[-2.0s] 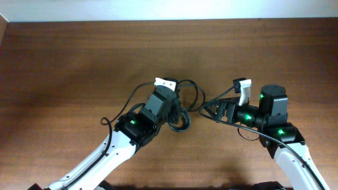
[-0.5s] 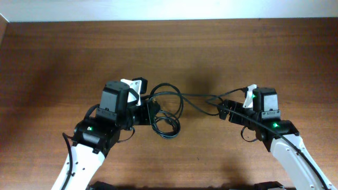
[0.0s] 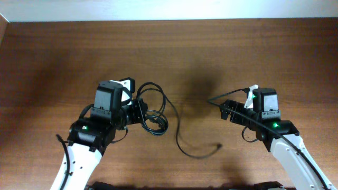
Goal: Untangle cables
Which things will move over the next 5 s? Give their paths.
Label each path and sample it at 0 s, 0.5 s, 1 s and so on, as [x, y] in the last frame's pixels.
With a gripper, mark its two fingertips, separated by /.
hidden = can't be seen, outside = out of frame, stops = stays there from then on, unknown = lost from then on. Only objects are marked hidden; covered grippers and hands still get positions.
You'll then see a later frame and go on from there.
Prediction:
short black cable: [175, 119] [175, 117] [179, 111] [190, 104] [212, 104] [215, 106] [218, 109] [218, 106] [218, 108] [220, 111] [221, 113]
long black cable with silver plug: [152, 108] [153, 106] [158, 101] [172, 95] [192, 94] [196, 96] [200, 98] [199, 95] [202, 93] [208, 92] [211, 91]
thin black cable with gold plugs: [155, 122] [156, 118] [161, 113] [172, 107] [190, 106] [193, 108] [196, 110] [197, 107] [200, 103] [206, 99] [210, 97]
robot's left gripper: [146, 106]/[146, 106] [146, 105]/[146, 105] [148, 96]/[148, 96] [165, 90]/[165, 90] [188, 89]/[188, 89] [197, 96]/[197, 96] [196, 92]/[196, 92] [197, 87]/[197, 87] [189, 88]/[202, 98] [177, 107]/[190, 110] [180, 116]/[198, 113]
robot's right gripper: [221, 107]/[243, 113] [207, 106]/[225, 105] [199, 108]/[209, 107] [198, 110]/[204, 109] [198, 111]/[203, 110] [199, 111]/[203, 110] [200, 111]/[202, 110] [201, 111]/[201, 110] [203, 110]/[203, 110] [211, 102]/[211, 102] [212, 99]/[212, 99]

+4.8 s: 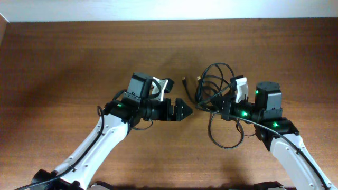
robot's left gripper: [174, 111]/[192, 111] [186, 117]/[199, 113] [183, 118]/[197, 106] [185, 115]/[201, 98] [190, 113]/[202, 100] [191, 110]/[201, 99] [193, 108]/[201, 99] [196, 105]/[200, 101] [198, 104]/[198, 103] [199, 104]/[199, 103] [197, 102]/[197, 102]

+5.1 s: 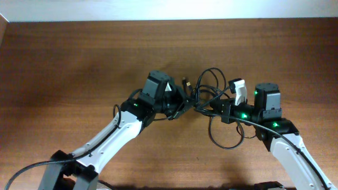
robot's left gripper: [196, 102]/[196, 101] [193, 100]/[193, 100] [192, 100]/[193, 100] [184, 97]/[184, 96] [176, 101]/[187, 95] [184, 112]/[198, 108] [187, 114]/[198, 109] [194, 110]/[202, 106] stops

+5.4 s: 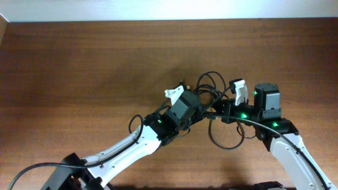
short black cable: [219, 116] [219, 116] [219, 116] [216, 116] [213, 117] [213, 117] [212, 117] [211, 118] [210, 118] [210, 118] [201, 117]
long black cable with silver plug: [208, 96] [208, 97] [208, 98] [203, 101] [197, 103] [196, 104] [194, 107] [191, 112] [190, 113] stops
thin black cable with gold plugs: [206, 102] [206, 103] [206, 103] [202, 106] [198, 109] [197, 109] [196, 111] [193, 114] [192, 116] stops
robot's left gripper: [198, 110]/[203, 107] [199, 109]/[203, 107] [201, 109]/[201, 109] [194, 111]/[194, 111] [181, 112]/[181, 112] [180, 111]/[180, 111] [173, 112]/[173, 112] [143, 111]/[157, 114] [138, 110]/[163, 116] [139, 111]/[164, 116] [128, 115]/[152, 110]
robot's right gripper: [213, 104]/[213, 104] [213, 104]/[213, 104] [213, 104]/[213, 104] [212, 105]/[212, 105] [210, 106]/[210, 105] [211, 105]/[211, 105] [210, 106]/[211, 106] [212, 104]/[212, 104] [212, 104]/[212, 104] [204, 106]/[220, 102] [205, 106]/[222, 104]

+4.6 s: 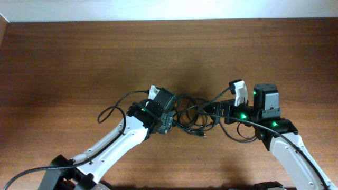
short black cable: [210, 118] [199, 117] [194, 117] [193, 116] [192, 111] [195, 103] [203, 91] [215, 68] [260, 73] [313, 86] [334, 103]
robot's left gripper: [139, 111]/[164, 116] [126, 114]/[150, 109] [111, 111]/[134, 102] stops
robot's right gripper: [205, 107]/[221, 103] [204, 107]/[220, 105] [195, 106]/[207, 107] [172, 111]/[189, 113] [178, 105]/[186, 106] [180, 103]/[180, 103] [191, 76]/[191, 76] [218, 44]/[218, 44] [308, 22]/[308, 22] outside outside

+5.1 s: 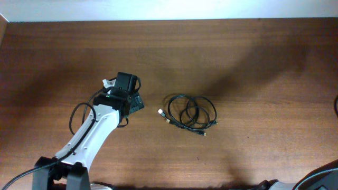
short black cable: [336, 107] [332, 106] [329, 106] [328, 106] [327, 107] [326, 107] [326, 107] [326, 107] [326, 107] [326, 107] hidden
long black cable with silver plug: [189, 114] [189, 114] [189, 114] [189, 114] [189, 114] [189, 114] [189, 114] [189, 115] [190, 104] [194, 89] [204, 68]
thin black cable with gold plugs: [192, 117] [192, 117] [192, 117] [192, 117] [192, 117] [192, 117] [192, 117] [192, 117] [188, 111] [187, 105] [189, 102]
robot's right gripper: outside outside outside [279, 63]/[287, 78] [216, 89]/[238, 91] [207, 106]/[225, 106] [205, 113]/[216, 112] [210, 113]/[210, 113] [202, 97]/[202, 97] [211, 66]/[211, 66] [218, 62]/[218, 62]

